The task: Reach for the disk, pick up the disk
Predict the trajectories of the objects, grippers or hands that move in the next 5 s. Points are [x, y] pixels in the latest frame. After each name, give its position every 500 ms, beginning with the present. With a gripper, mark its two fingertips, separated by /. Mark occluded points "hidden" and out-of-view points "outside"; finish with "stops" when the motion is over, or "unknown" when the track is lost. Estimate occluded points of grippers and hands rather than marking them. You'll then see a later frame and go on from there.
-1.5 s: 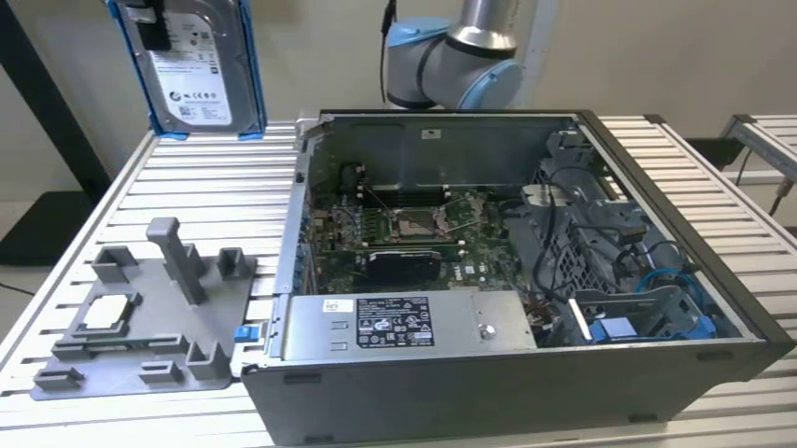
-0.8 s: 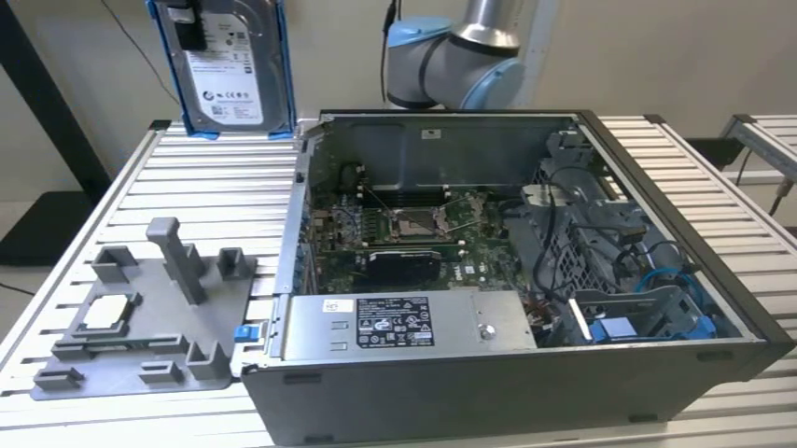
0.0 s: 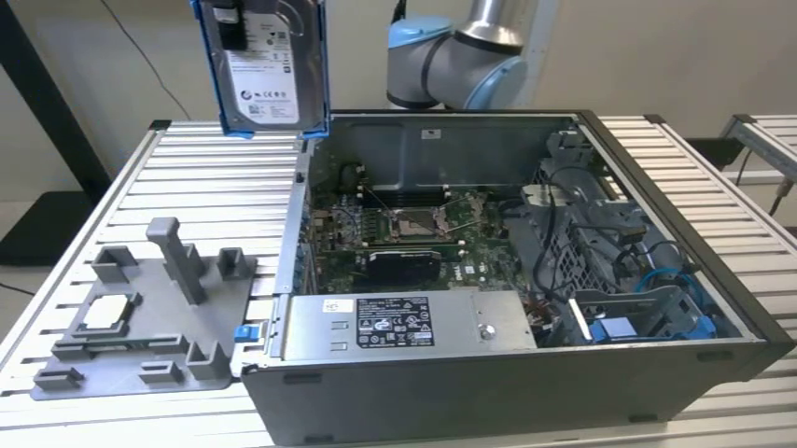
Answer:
hard disk in blue caddy: [265, 59] [290, 59] [314, 59] [339, 59] [363, 59] [386, 58] [407, 57] [428, 57] [448, 57] [469, 57] [490, 57]
gripper: [238, 55]/[238, 55] [262, 54]/[262, 54] [287, 54]/[287, 54] [311, 53]/[311, 53] [334, 52]/[334, 52] [358, 52]/[358, 52] [379, 51]/[379, 51] [398, 50]/[398, 50] [417, 50]/[417, 50] [439, 49]/[439, 49] [462, 49]/[462, 49]

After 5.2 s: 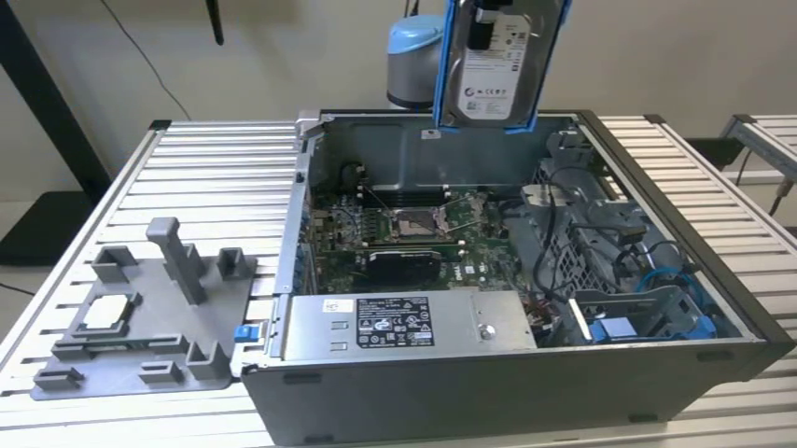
hard disk in blue caddy: [499, 57] [518, 57] [540, 54] [565, 50] [576, 53] [586, 57] [596, 62] [608, 67] [621, 73] [632, 80] [643, 86]
gripper: [471, 48]/[471, 48] [493, 47]/[493, 47] [516, 46]/[516, 46] [540, 37]/[540, 37] [550, 37]/[550, 37] [557, 45]/[557, 45] [566, 52]/[566, 52] [577, 57]/[577, 57] [586, 63]/[586, 63] [595, 70]/[595, 70] [605, 77]/[605, 77]

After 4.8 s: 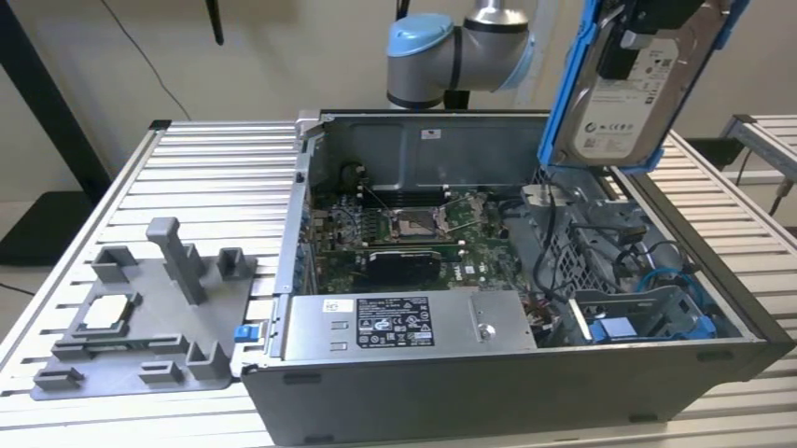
hard disk in blue caddy: [639, 83] [648, 91] [658, 98] [667, 106] [676, 114] [684, 121] [696, 138] [711, 156] [718, 176] [720, 193] [715, 205]
gripper: [601, 74]/[601, 74] [609, 81]/[609, 81] [618, 89]/[618, 89] [626, 98]/[626, 98] [633, 105]/[633, 105] [641, 114]/[641, 114] [654, 129]/[654, 129] [671, 147]/[671, 147] [688, 171]/[688, 171] [693, 186]/[693, 186] [691, 198]/[691, 198]

